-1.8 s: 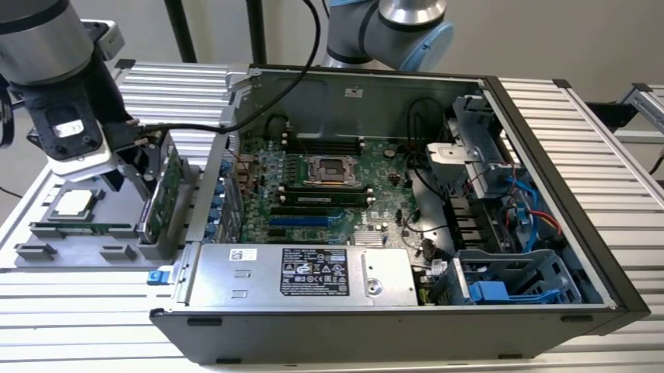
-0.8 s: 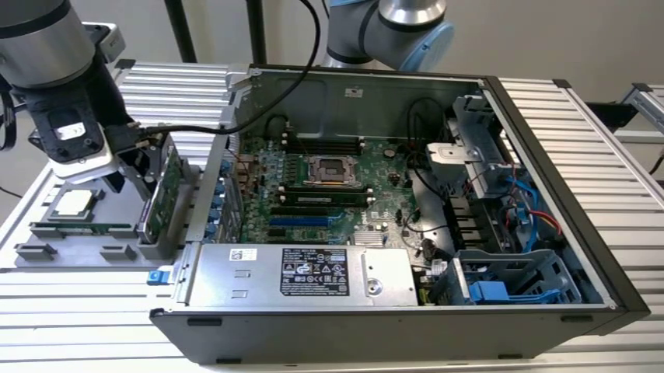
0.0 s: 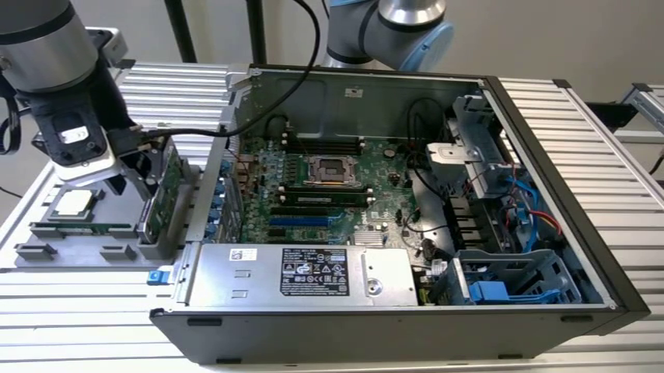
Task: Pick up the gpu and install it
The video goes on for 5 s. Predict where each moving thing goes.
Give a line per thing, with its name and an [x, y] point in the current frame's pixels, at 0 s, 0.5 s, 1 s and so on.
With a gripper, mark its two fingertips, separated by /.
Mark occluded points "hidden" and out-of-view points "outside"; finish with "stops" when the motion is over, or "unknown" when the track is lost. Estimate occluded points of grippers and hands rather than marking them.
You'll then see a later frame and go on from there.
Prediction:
gripper: [166, 189]/[97, 186] [167, 189]/[99, 186] [168, 188]/[101, 185] [169, 188]/[101, 185] [169, 188]/[101, 185] [169, 189]/[102, 186] [171, 190]/[105, 186] [173, 190]/[107, 187] [175, 191]/[110, 188] [177, 194]/[113, 191] [178, 195]/[114, 192]

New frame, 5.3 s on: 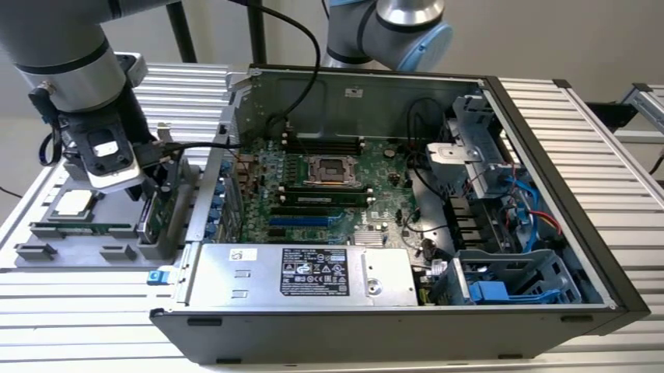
gripper: [179, 196]/[116, 193] [180, 196]/[118, 193] [181, 197]/[119, 194] [181, 199]/[120, 196] [182, 200]/[121, 197] [182, 200]/[121, 197] [182, 200]/[121, 197] [182, 200]/[121, 197] [155, 204]/[155, 204] stops

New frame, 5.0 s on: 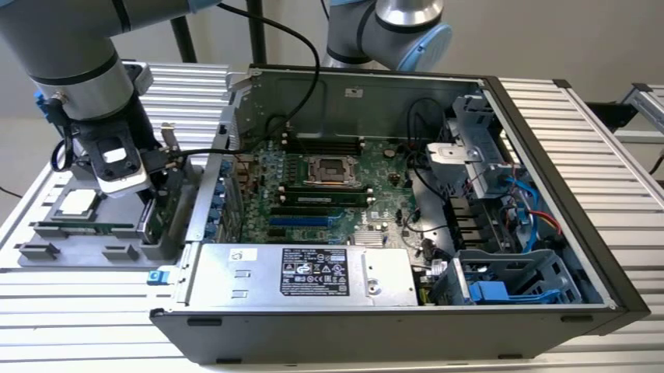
green graphics card: [162, 194] [161, 193] [161, 192] [160, 191] [159, 189] [157, 185] [155, 181] [152, 176] [150, 170] [147, 164] [144, 158]
gripper: [155, 204]/[155, 204] [155, 204]/[155, 204] [155, 204]/[155, 204] [153, 201]/[153, 201] [151, 197]/[151, 197] [149, 193]/[149, 193] [147, 188]/[147, 188] [144, 183]/[144, 183] [142, 178]/[142, 178] [139, 171]/[139, 171] [136, 165]/[136, 165]

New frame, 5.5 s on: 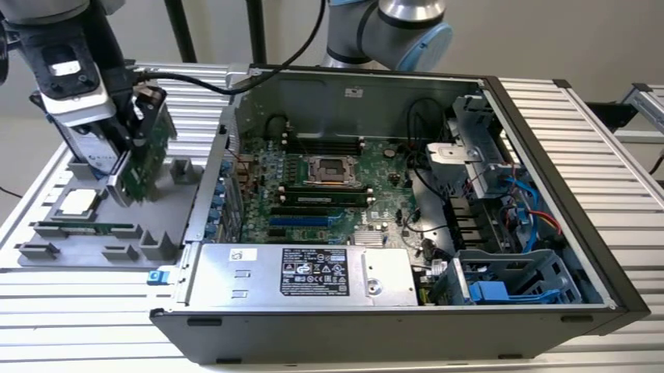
green graphics card: [141, 152] [138, 146] [135, 140] [133, 134] [130, 128] [126, 121] [123, 115] [120, 109] [116, 104] [114, 98] [111, 93]
gripper: [132, 158]/[132, 158] [129, 152]/[129, 152] [126, 146]/[126, 146] [124, 140]/[124, 140] [121, 134]/[121, 134] [117, 126]/[117, 126] [114, 119]/[114, 119] [110, 112]/[110, 112] [107, 106]/[107, 106] [104, 100]/[104, 100] [101, 93]/[101, 93]

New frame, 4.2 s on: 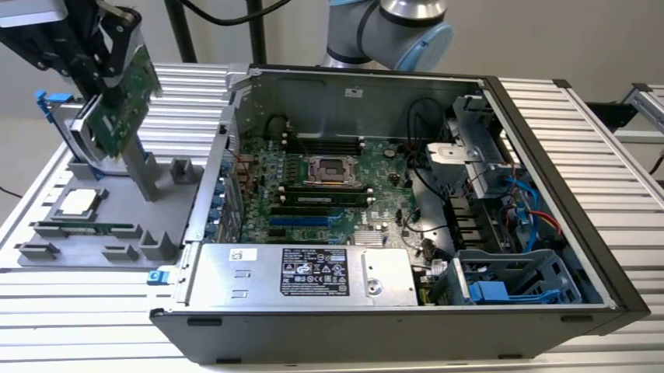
green graphics card: [115, 102] [113, 96] [110, 91] [107, 86] [104, 82] [104, 80] [104, 79] [104, 78] [105, 77] [111, 77] [118, 77]
gripper: [106, 104]/[106, 104] [103, 97]/[103, 97] [100, 91]/[100, 91] [97, 86]/[97, 86] [95, 81]/[95, 81] [93, 77]/[93, 77] [92, 74]/[92, 74] [92, 74]/[92, 74] [94, 74]/[94, 74] [102, 74]/[102, 74] [109, 75]/[109, 75]

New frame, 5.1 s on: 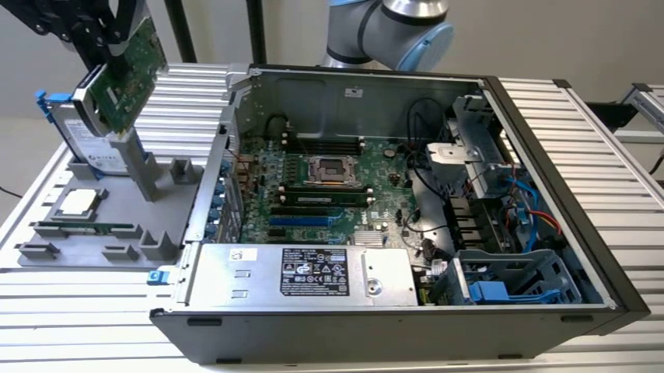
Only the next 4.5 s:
green graphics card: [119, 77] [126, 77] [132, 78] [138, 78] [143, 78] [149, 78] [155, 79] [161, 79] [167, 79] [173, 80]
gripper: [110, 75]/[110, 75] [117, 75]/[117, 75] [123, 75]/[123, 75] [130, 75]/[130, 75] [135, 75]/[135, 75] [142, 76]/[142, 76] [148, 76]/[148, 76] [154, 76]/[154, 76] [160, 76]/[160, 76] [167, 76]/[167, 76]

